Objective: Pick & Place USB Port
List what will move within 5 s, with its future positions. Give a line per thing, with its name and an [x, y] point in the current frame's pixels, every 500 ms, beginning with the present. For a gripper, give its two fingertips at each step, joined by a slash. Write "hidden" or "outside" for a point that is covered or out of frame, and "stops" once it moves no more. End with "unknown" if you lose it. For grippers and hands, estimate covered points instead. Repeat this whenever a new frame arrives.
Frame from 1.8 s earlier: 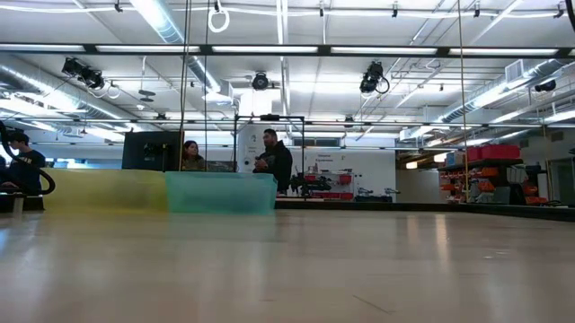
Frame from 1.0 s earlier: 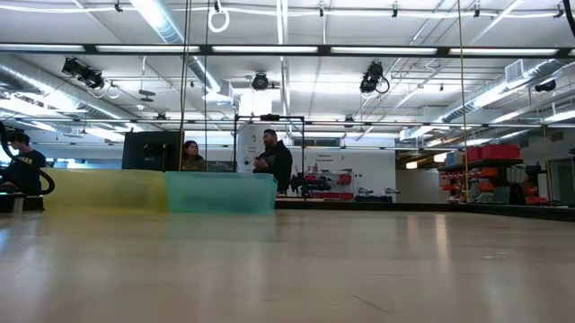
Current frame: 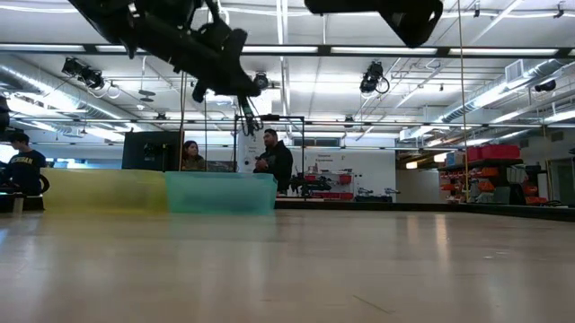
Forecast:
black coiled USB cable: [249, 111] [222, 164] [229, 186] hidden hidden hidden hidden hidden hidden hidden hidden
robot's left gripper: [261, 89]/[261, 89] [231, 146]/[232, 146] [236, 172]/[238, 171] [245, 162]/[251, 158] [265, 130]/[267, 120] [209, 27]/[204, 15] [150, 53]/[140, 41] [142, 81]/[131, 70] [133, 74]/[121, 61] [125, 66]/[110, 51] [55, 29]/[22, 7]
robot's right gripper: outside/[312, 6] [284, 7]/[287, 27] [298, 85]/[301, 96] [303, 118]/[306, 126] [298, 117]/[304, 123] [300, 25]/[305, 32] [378, 69]/[378, 76] [398, 105]/[400, 110] [399, 115]/[400, 121] [411, 75]/[411, 83] [441, 24]/[439, 35]

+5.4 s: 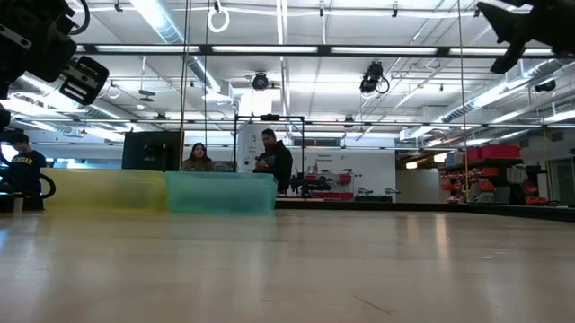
robot's left gripper: [44, 24]/[8, 1] [44, 24]/[8, 0] [45, 24]/[9, 1] [45, 24]/[9, 1] [45, 24]/[9, 0] [61, 20]/outside [124, 21]/[106, 9] [128, 27]/[112, 13] stops
robot's right gripper: outside/[472, 6] outside outside [458, 57]/[451, 66] [459, 78]/[452, 87] stops

